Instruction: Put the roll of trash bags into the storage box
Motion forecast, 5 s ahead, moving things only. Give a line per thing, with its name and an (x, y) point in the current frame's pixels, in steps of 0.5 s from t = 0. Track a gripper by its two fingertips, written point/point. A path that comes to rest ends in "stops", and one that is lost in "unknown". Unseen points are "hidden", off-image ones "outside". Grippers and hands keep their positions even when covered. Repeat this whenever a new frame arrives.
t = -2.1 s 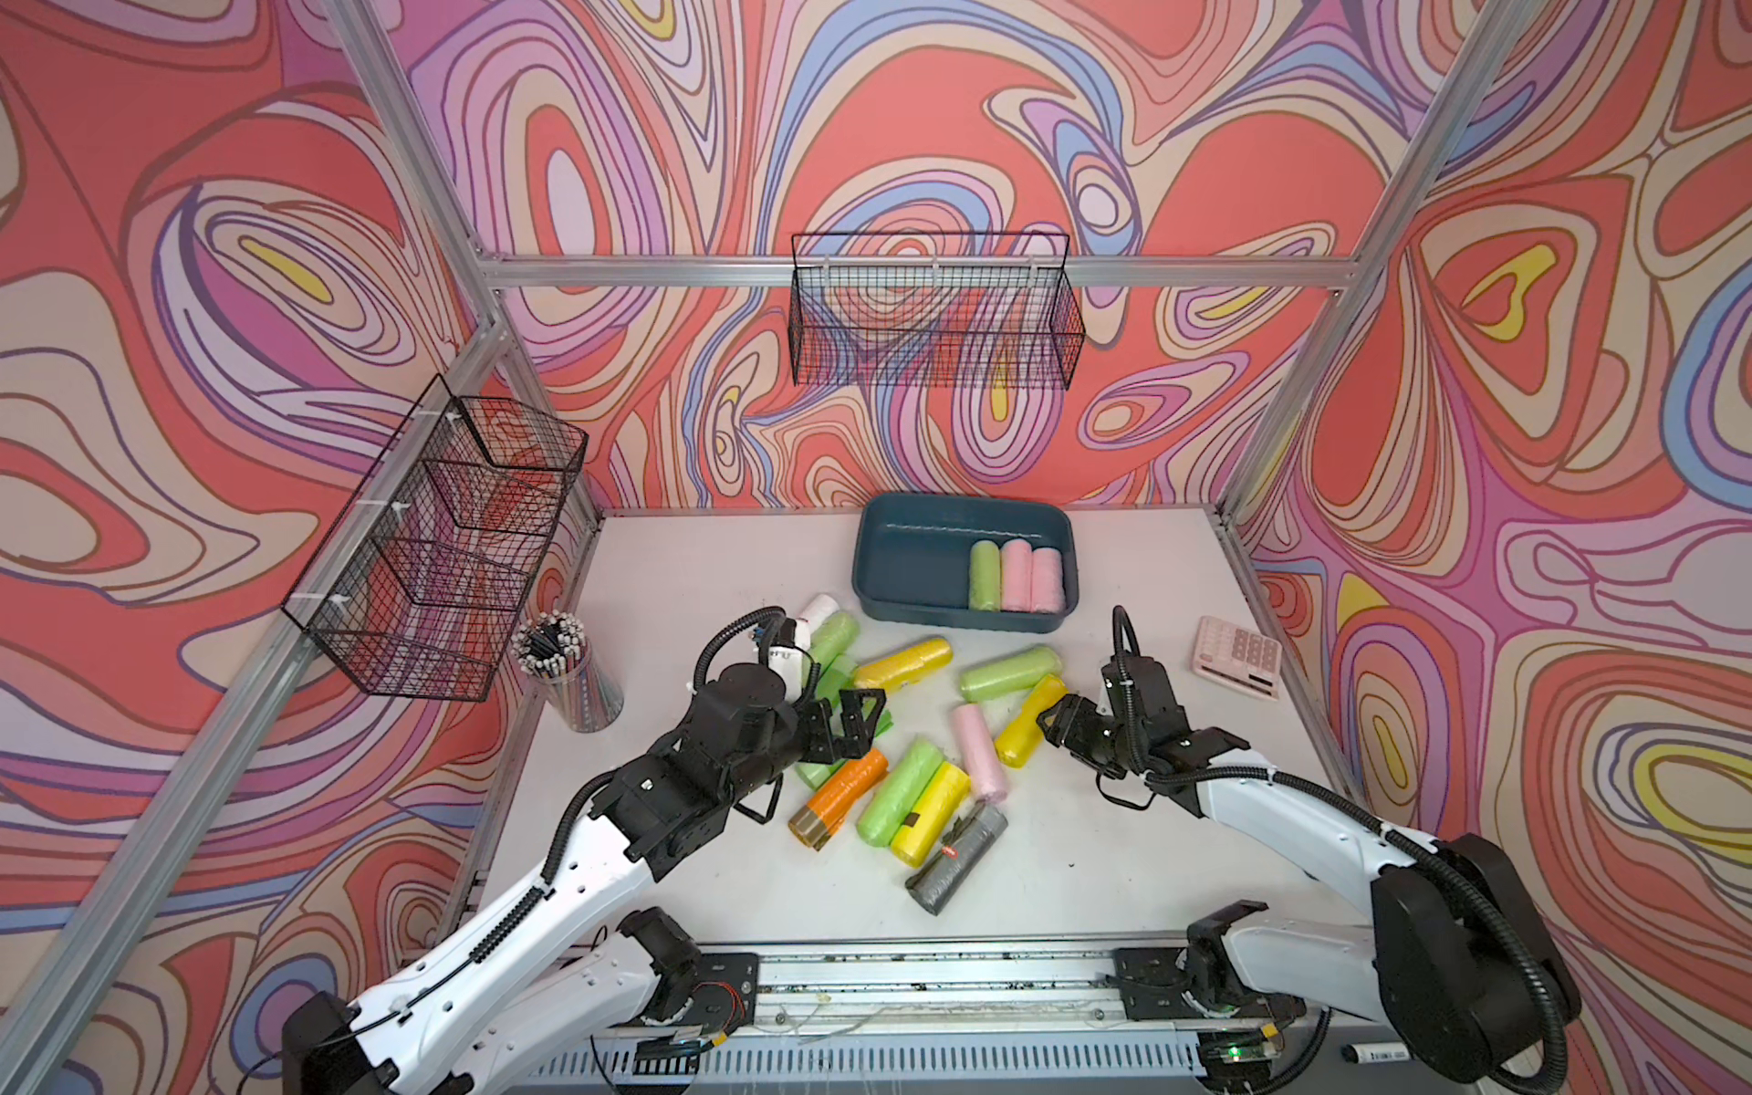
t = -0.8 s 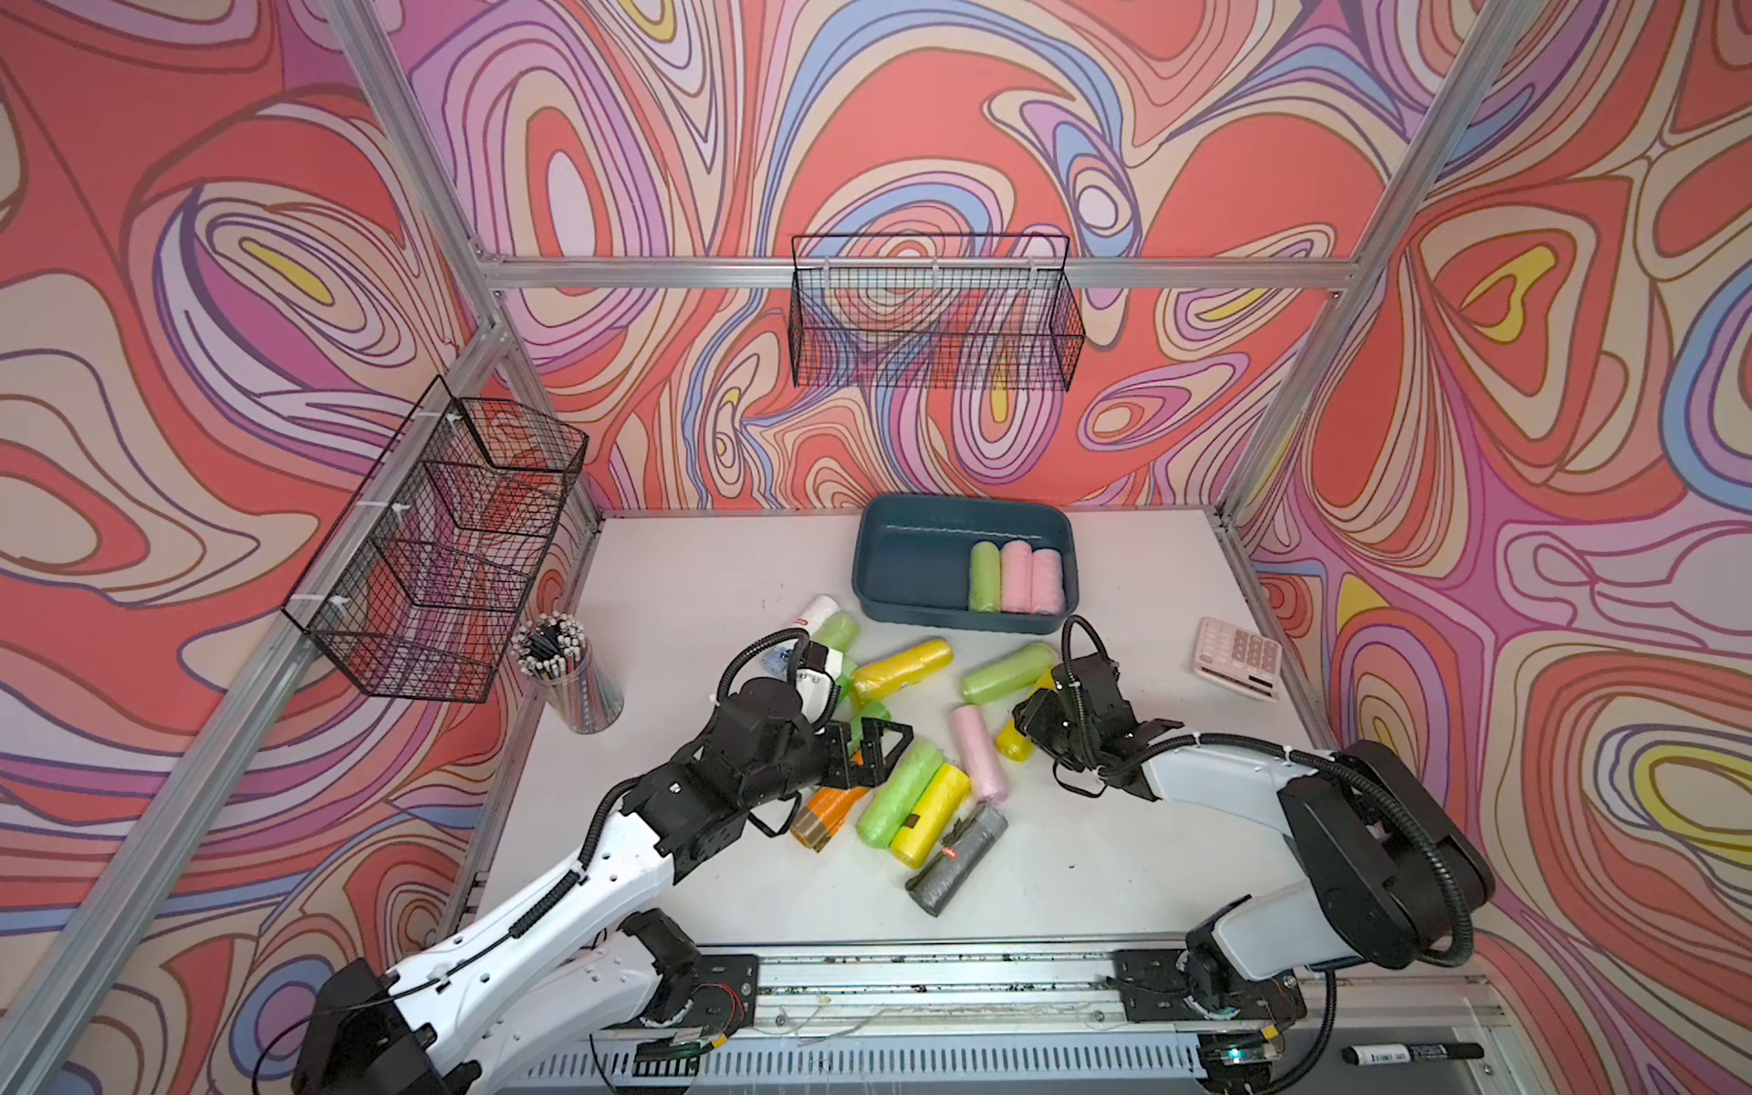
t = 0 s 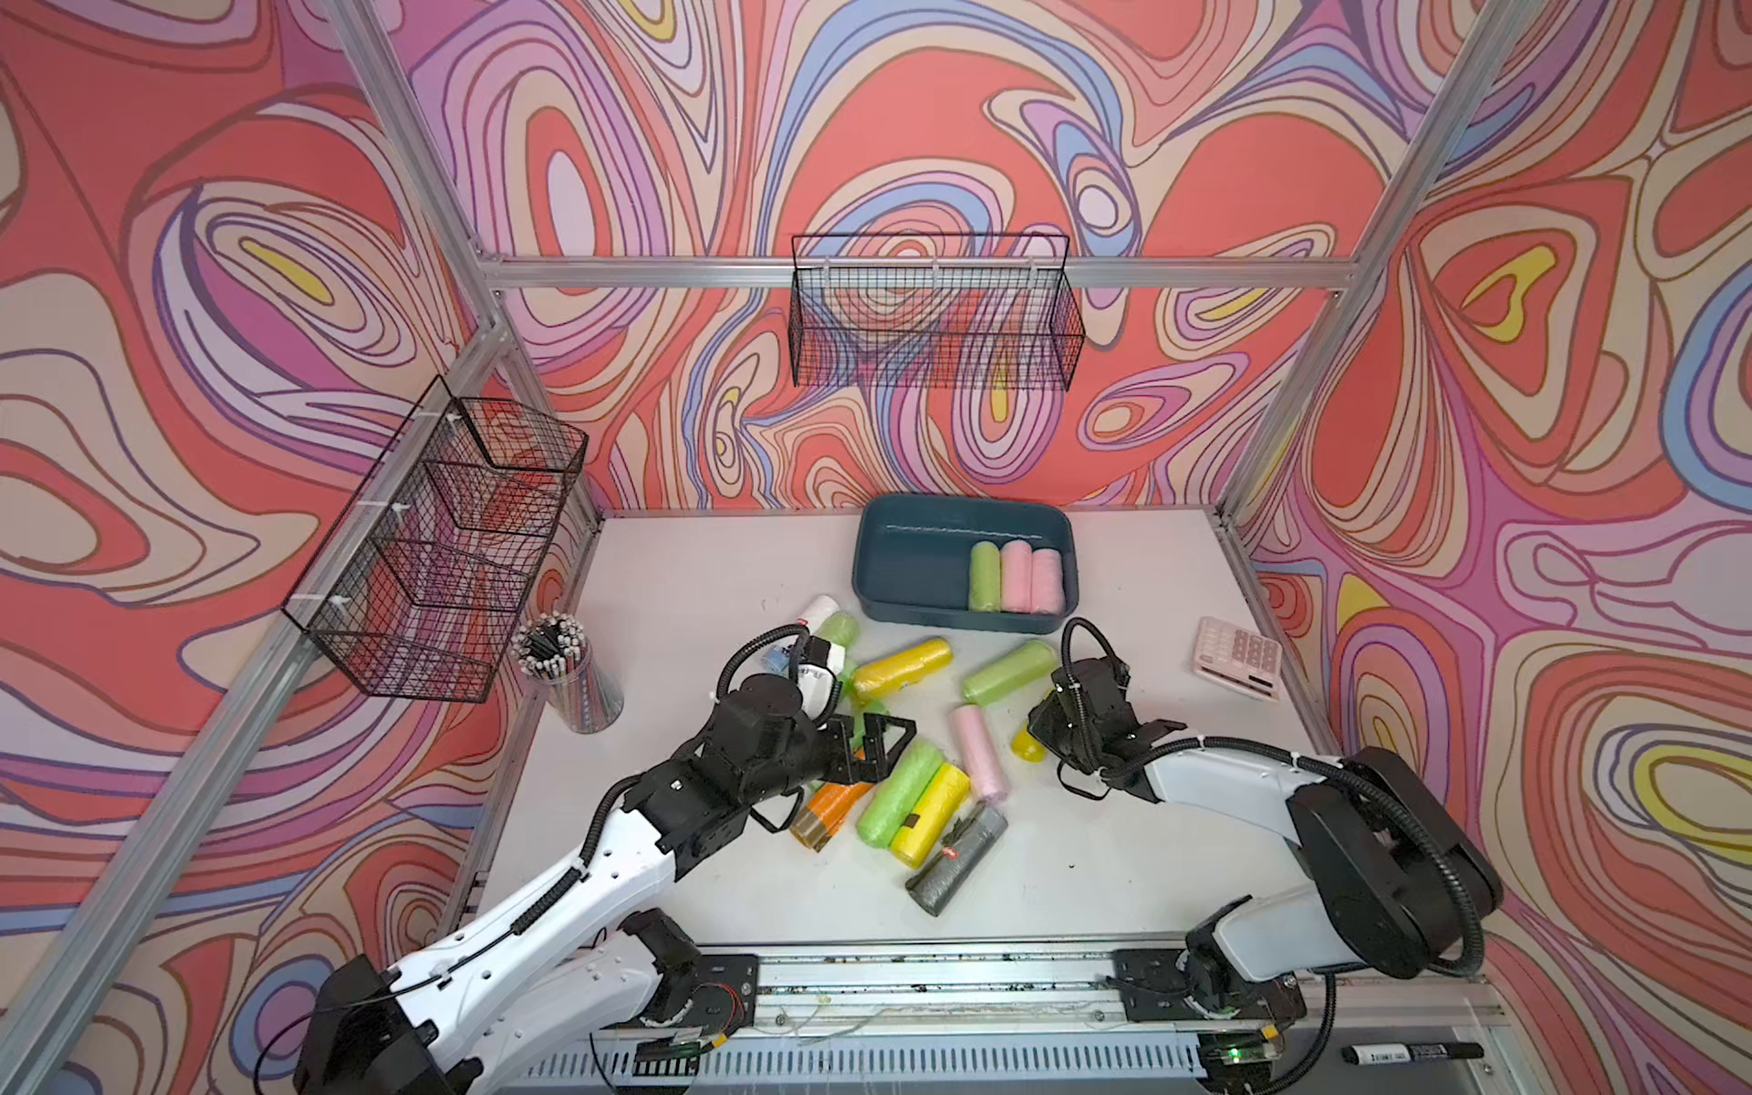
yellow trash bag roll: (1043, 723) (1048, 728) (1038, 704) (1003, 627) (970, 581) (954, 560) (958, 557) (958, 566) (958, 572) (948, 573) (918, 575)
robot's left gripper: (856, 724)/(913, 729) (862, 710)/(920, 715) (853, 668)/(916, 671) (868, 629)/(936, 633) (848, 611)/(920, 619) (838, 616)/(912, 624) (838, 620)/(912, 628) (840, 624)/(913, 633) (842, 626)/(915, 634) (839, 631)/(912, 639) (835, 614)/(910, 623)
robot's right gripper: (1033, 715)/(1051, 729) (1035, 724)/(1052, 736) (1021, 701)/(1037, 712) (986, 621)/(1003, 629) (953, 588)/(970, 593) (941, 558)/(958, 562) (948, 557)/(965, 561) (953, 566)/(971, 568) (951, 572)/(968, 575) (939, 556)/(981, 563) (950, 540)/(1005, 550)

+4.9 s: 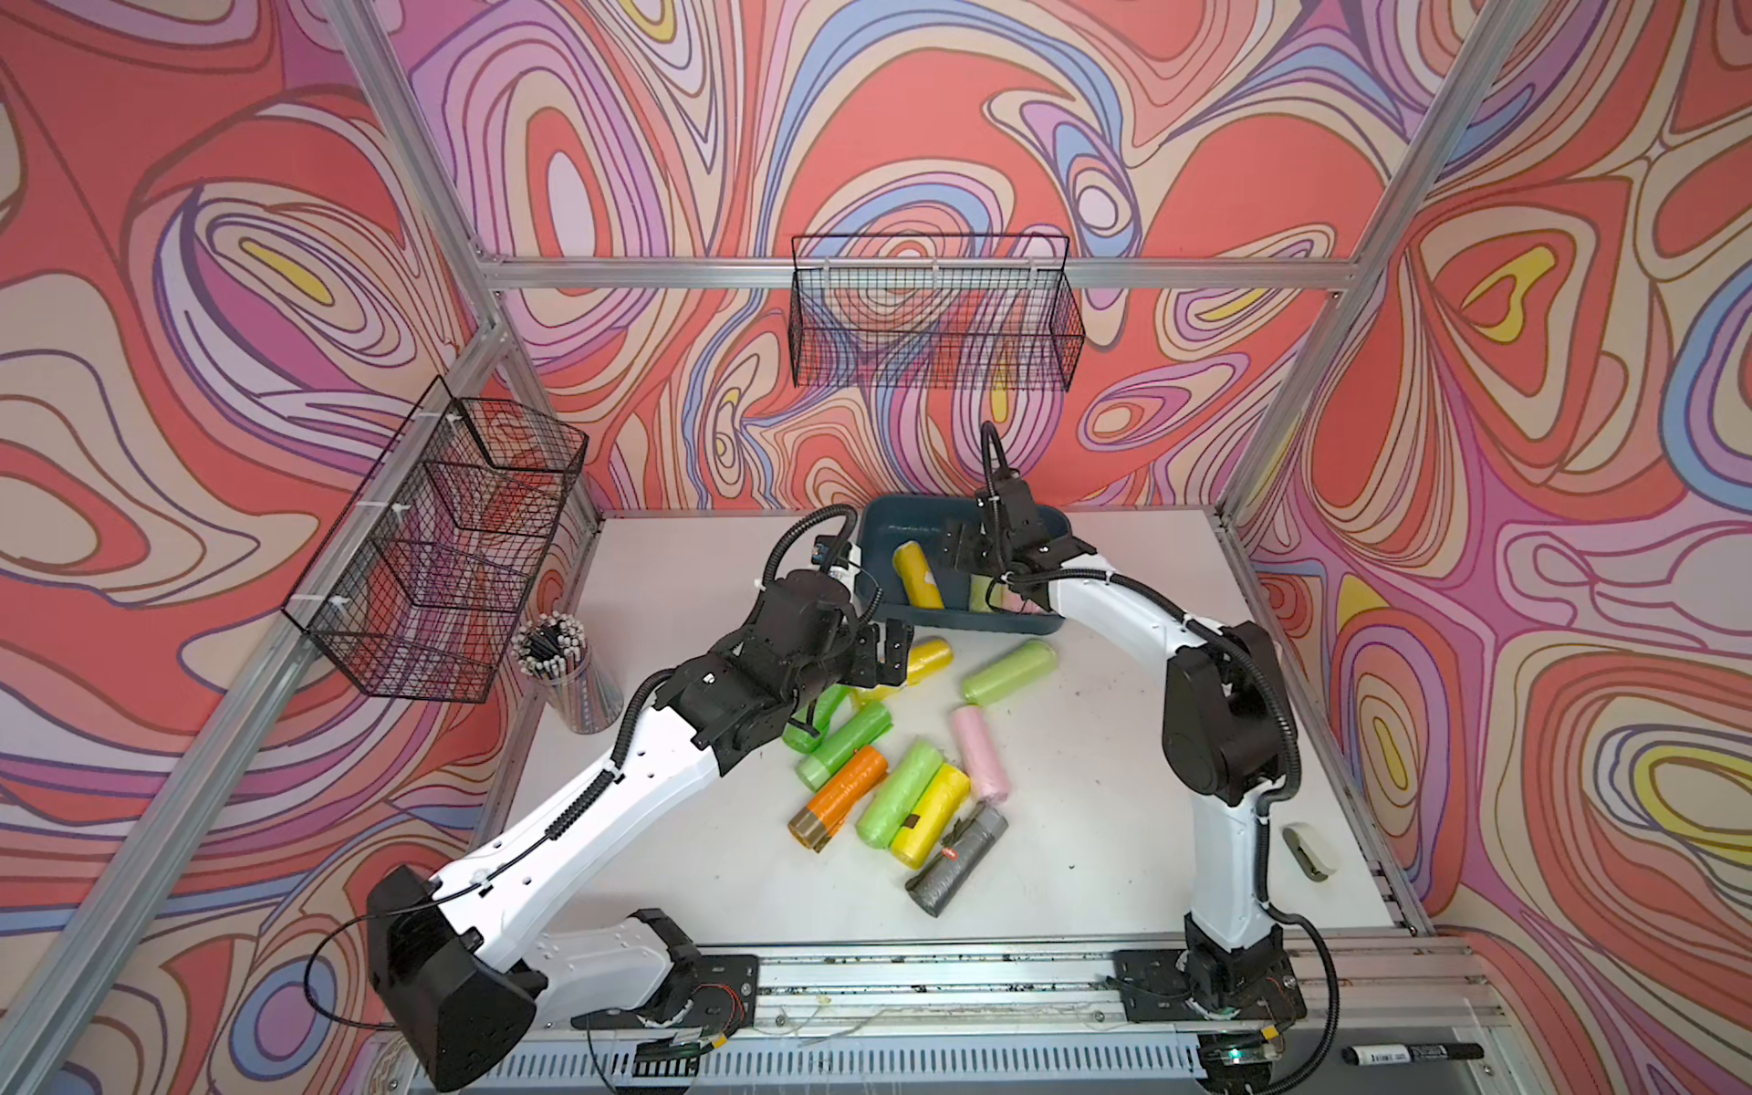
robot's left gripper: (837, 620)/(911, 630) (818, 627)/(895, 636) (804, 656)/(879, 666) (835, 689)/(905, 700) stops
robot's right gripper: (944, 539)/(999, 549) (975, 541)/(1033, 553) (1003, 612)/(1056, 624) (1013, 710)/(1053, 721) (980, 747)/(1010, 755) (961, 742)/(990, 747) (960, 735)/(988, 739) stops

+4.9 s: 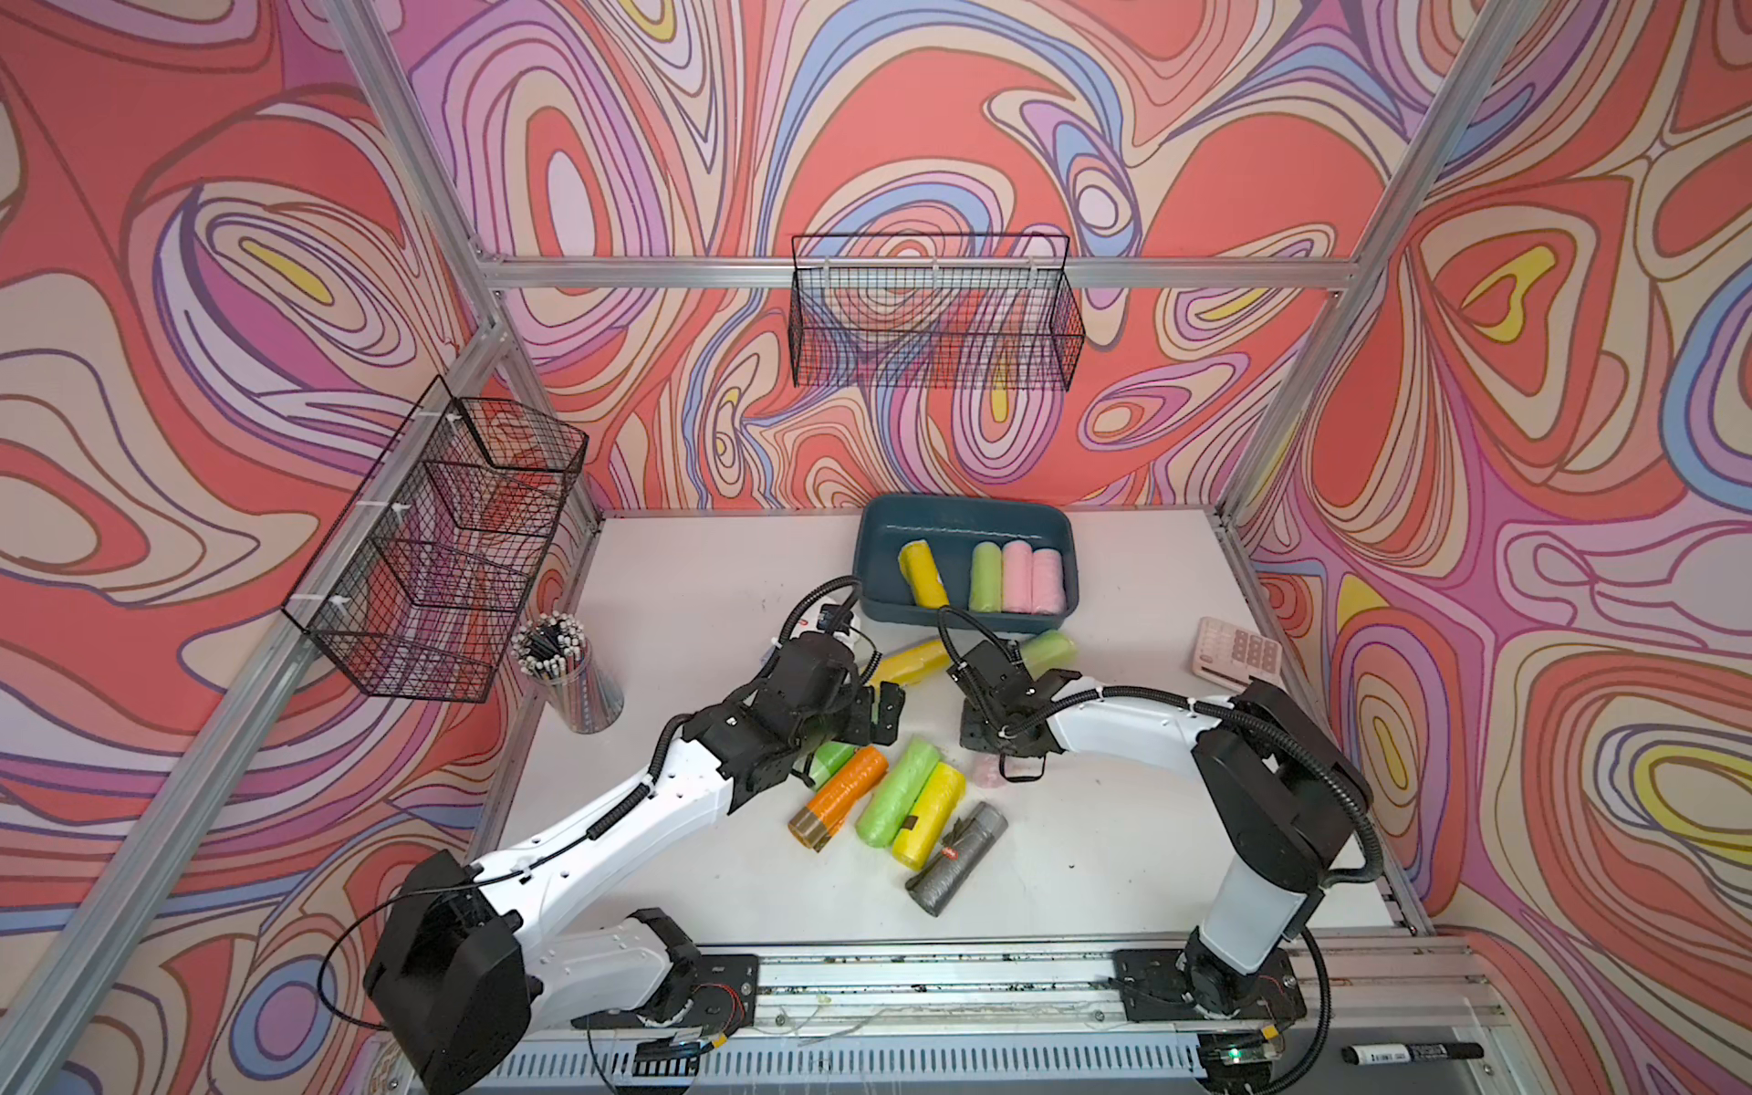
pink trash bag roll: (980, 742) (964, 687) (951, 628) (945, 580) stops
robot's left gripper: (834, 687)/(902, 697) (844, 686)/(911, 693) (844, 682)/(911, 686) (844, 678)/(911, 681) (846, 679)/(913, 680) (852, 674)/(919, 674) (854, 673)/(921, 674) (850, 673)/(917, 673) (855, 683)/(921, 686) (877, 719)/(940, 727) (903, 771)/(960, 788)
robot's right gripper: (975, 730)/(997, 733) (948, 675)/(969, 678) (943, 613)/(964, 615) (930, 567)/(949, 569) (939, 544)/(957, 547) (945, 561)/(963, 563) (943, 555)/(969, 559) (944, 509)/(996, 520) (993, 562)/(1050, 579) (1035, 664)/(1089, 688) (1055, 704)/(1107, 729)

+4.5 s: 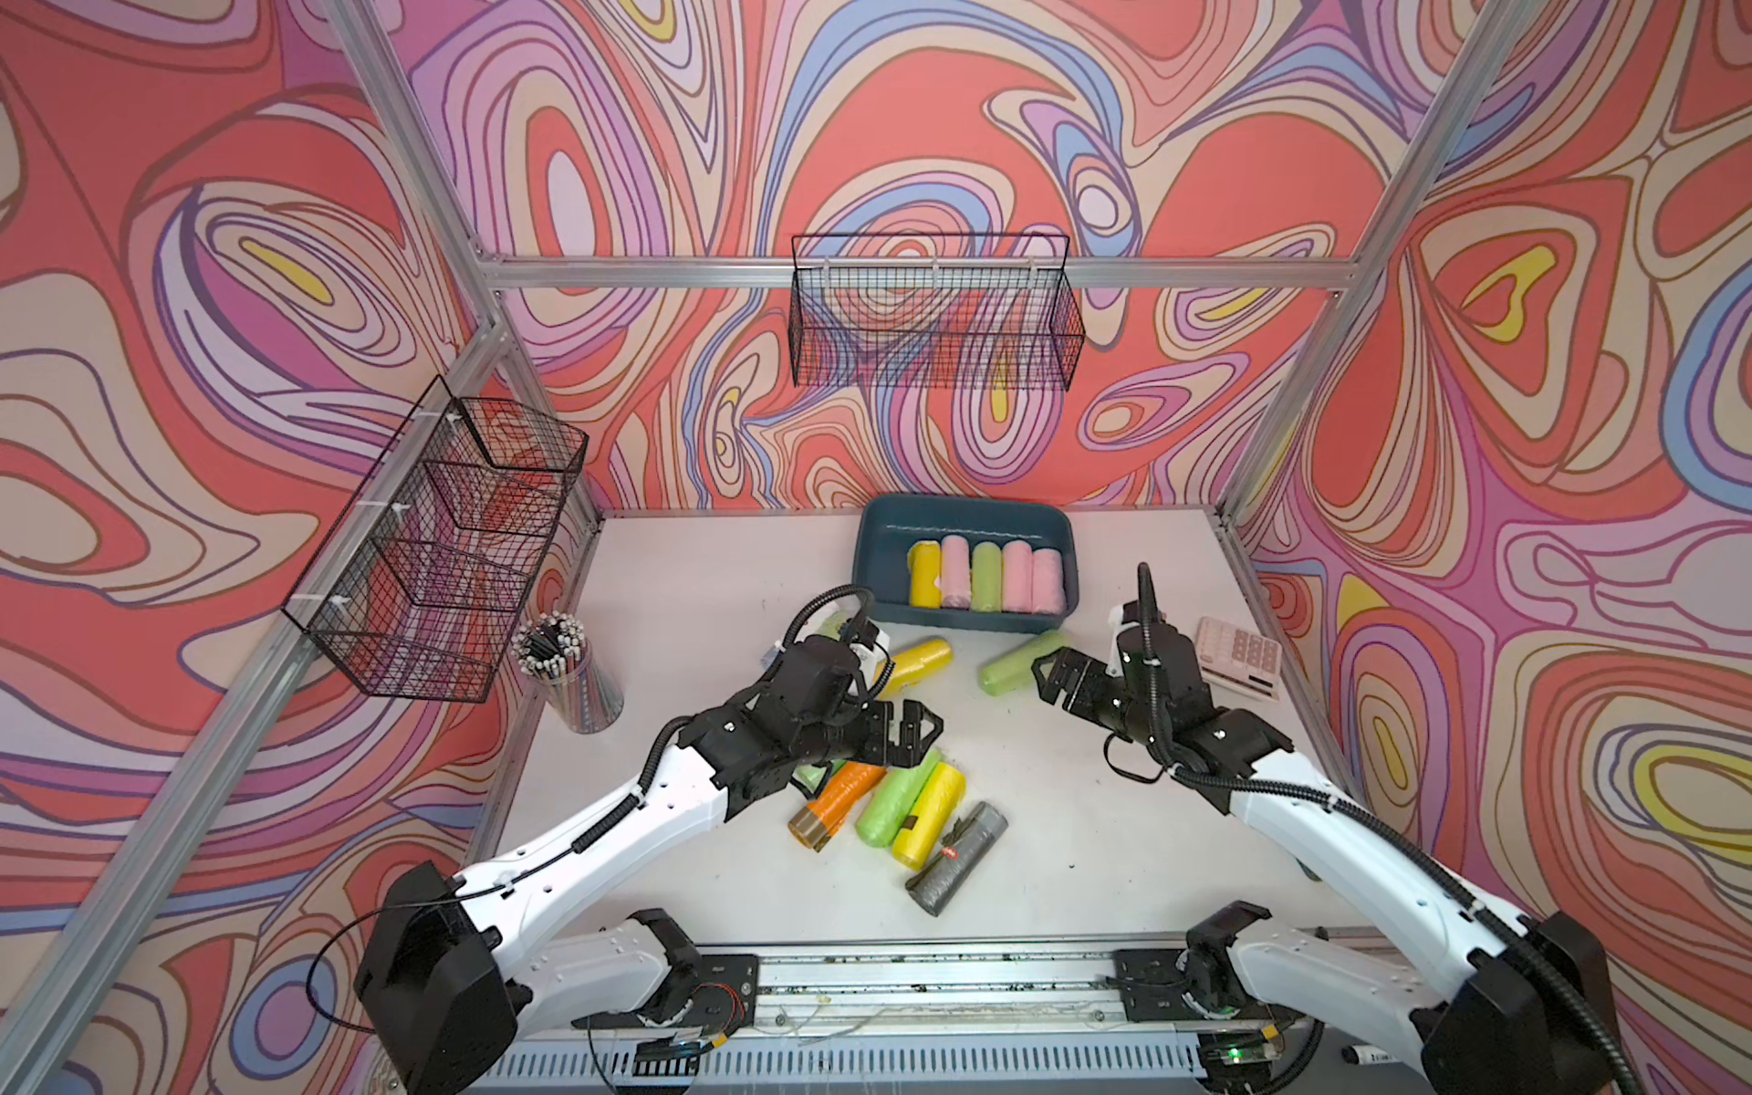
grey trash bag roll: (955, 857) (955, 857) (955, 857) (955, 857) (955, 857) (955, 857) (955, 857) (956, 856) (964, 829) (960, 768) (966, 691)
robot's left gripper: (877, 719)/(940, 727) (903, 771)/(960, 788) (906, 796)/(960, 815) (908, 817)/(960, 837) (917, 829)/(964, 850) (938, 841)/(980, 861) (939, 847)/(979, 866) (943, 854)/(975, 870) (952, 841)/(971, 850) (947, 779)/(966, 785) (968, 686)/(985, 690)
robot's right gripper: (1035, 664)/(1089, 688) (1055, 704)/(1107, 729) (1067, 722)/(1119, 749) (1075, 728)/(1128, 756) (1077, 726)/(1131, 755) (1077, 724)/(1131, 752) (1080, 726)/(1135, 755) (1083, 728)/(1139, 756) (1083, 728)/(1139, 757) (1061, 707)/(1111, 734) (1035, 678)/(1081, 699)

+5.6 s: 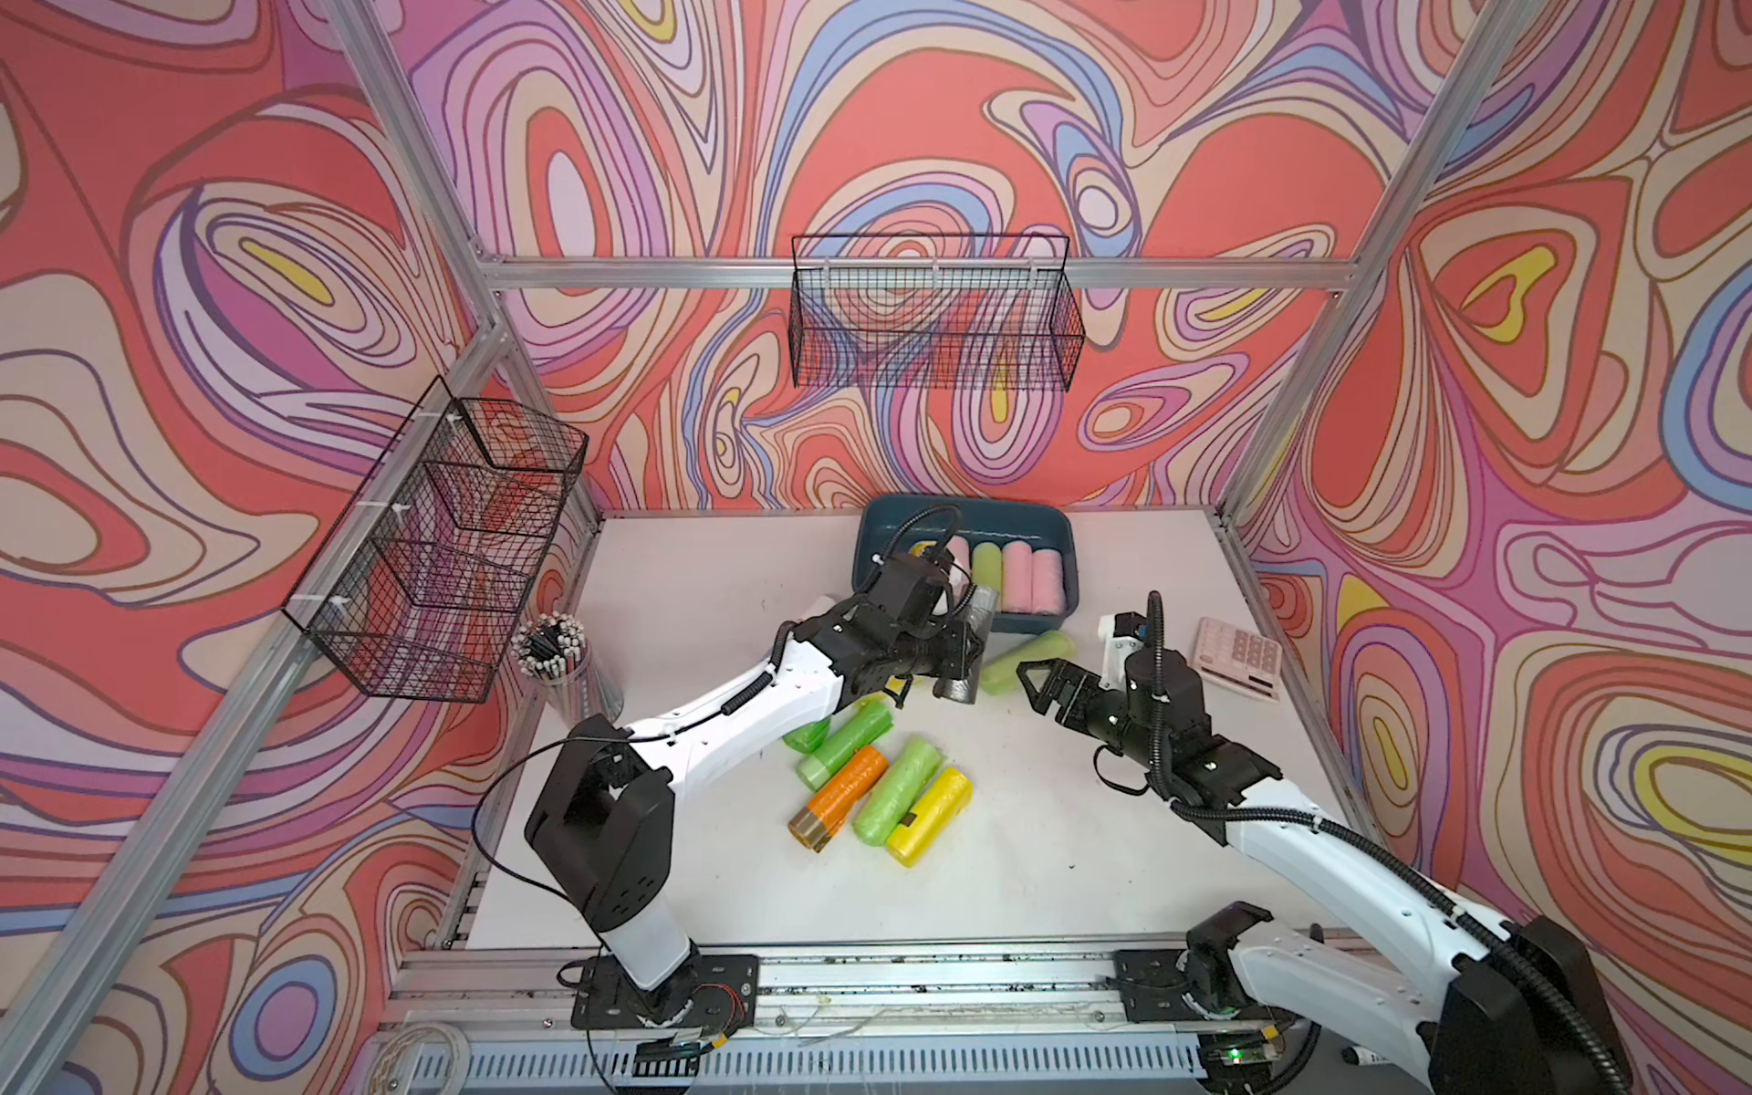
grey trash bag roll: (966, 643) (950, 613) (939, 586) (926, 568) (914, 564) hidden hidden hidden hidden hidden (892, 567)
robot's left gripper: (963, 645)/(980, 647) (947, 611)/(964, 613) (937, 586)/(953, 587) (919, 563)/(935, 566) (916, 554)/(932, 558) (908, 546)/(923, 549) (908, 550)/(922, 554) (906, 550)/(921, 554) (890, 553)/(932, 566) (893, 535)/(953, 552) (874, 585)/(943, 594)
robot's right gripper: (1020, 667)/(1065, 686) (1021, 665)/(1068, 678) (1027, 661)/(1074, 672) (1031, 669)/(1078, 679) (1032, 671)/(1079, 682) (1033, 670)/(1080, 683) (1036, 674)/(1084, 688) (1035, 675)/(1084, 690) (1032, 678)/(1081, 695) (1036, 688)/(1085, 708) (1035, 692)/(1085, 715)

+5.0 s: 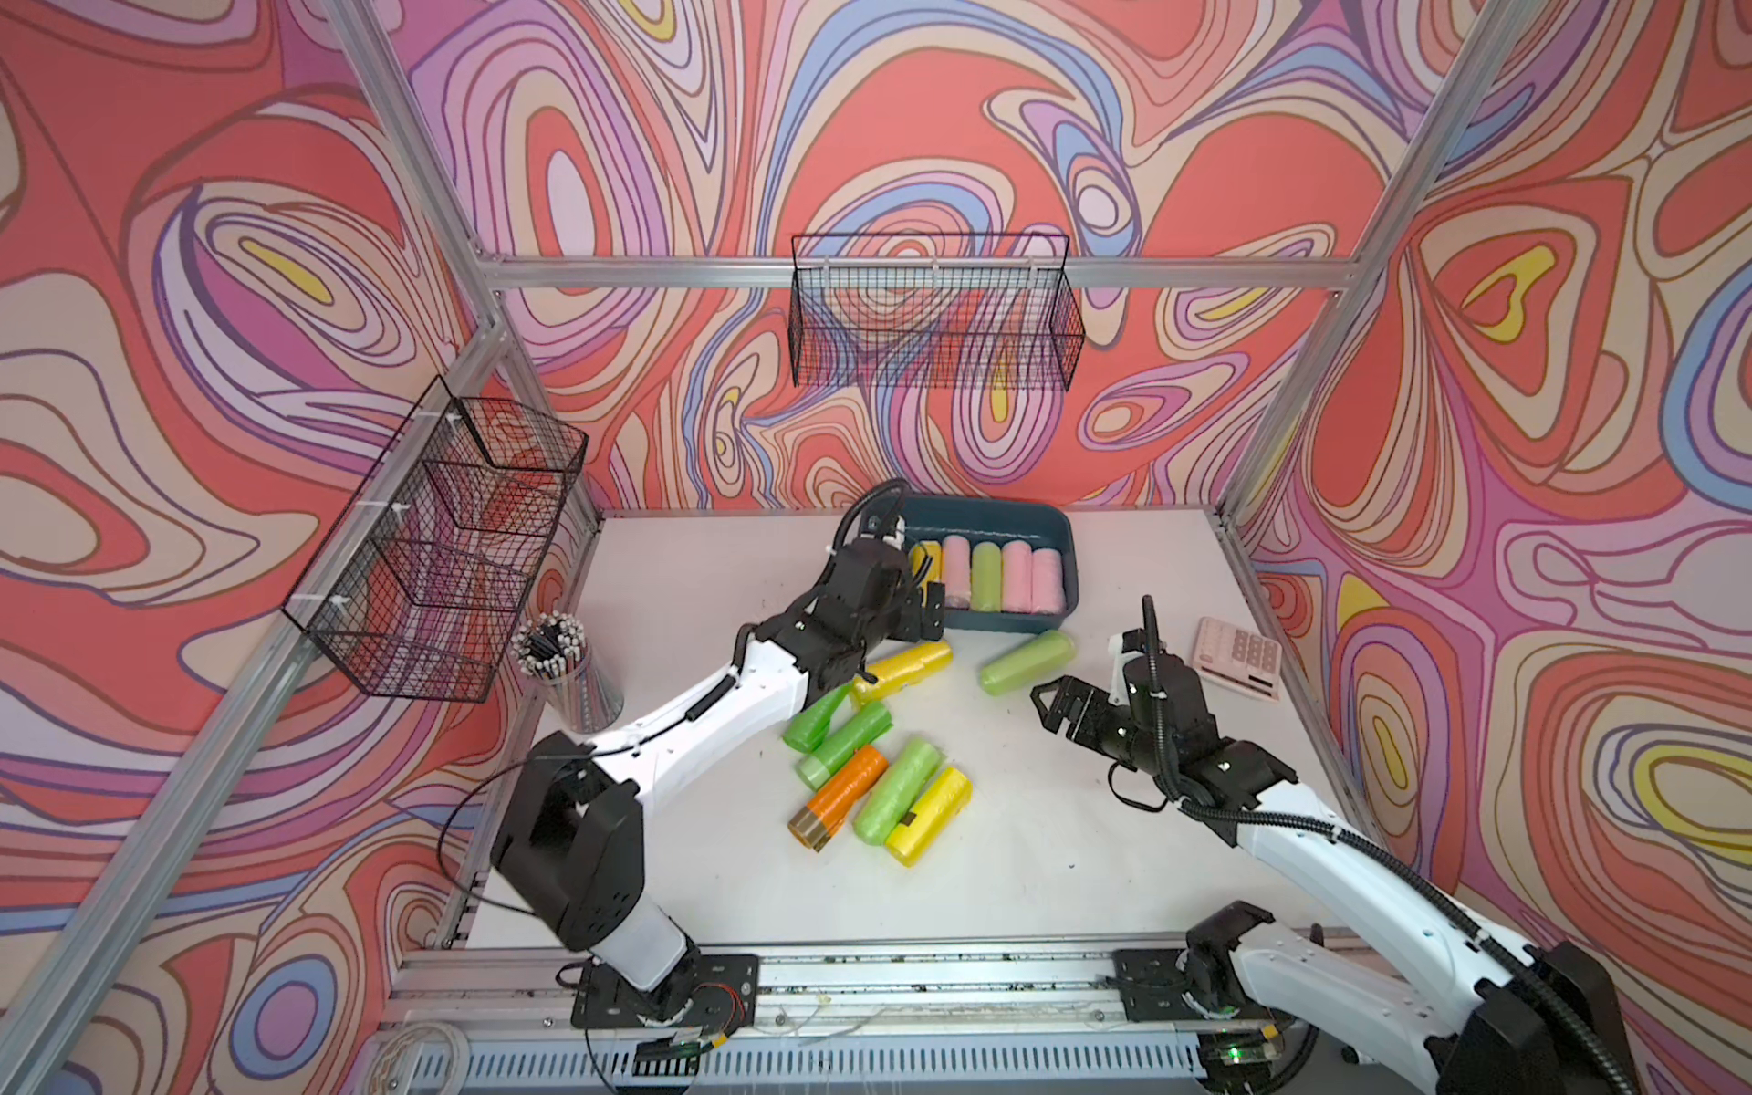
robot's left gripper: (874, 585)/(943, 594) (845, 637)/(913, 642) (856, 653)/(921, 664) (830, 661)/(895, 674) stops
robot's right gripper: (1035, 692)/(1085, 715) (1031, 685)/(1077, 712) (1019, 687)/(1062, 716) (1014, 687)/(1045, 709) (1017, 665)/(1043, 688) (1029, 662)/(1051, 684) (1018, 649)/(1038, 670) stops

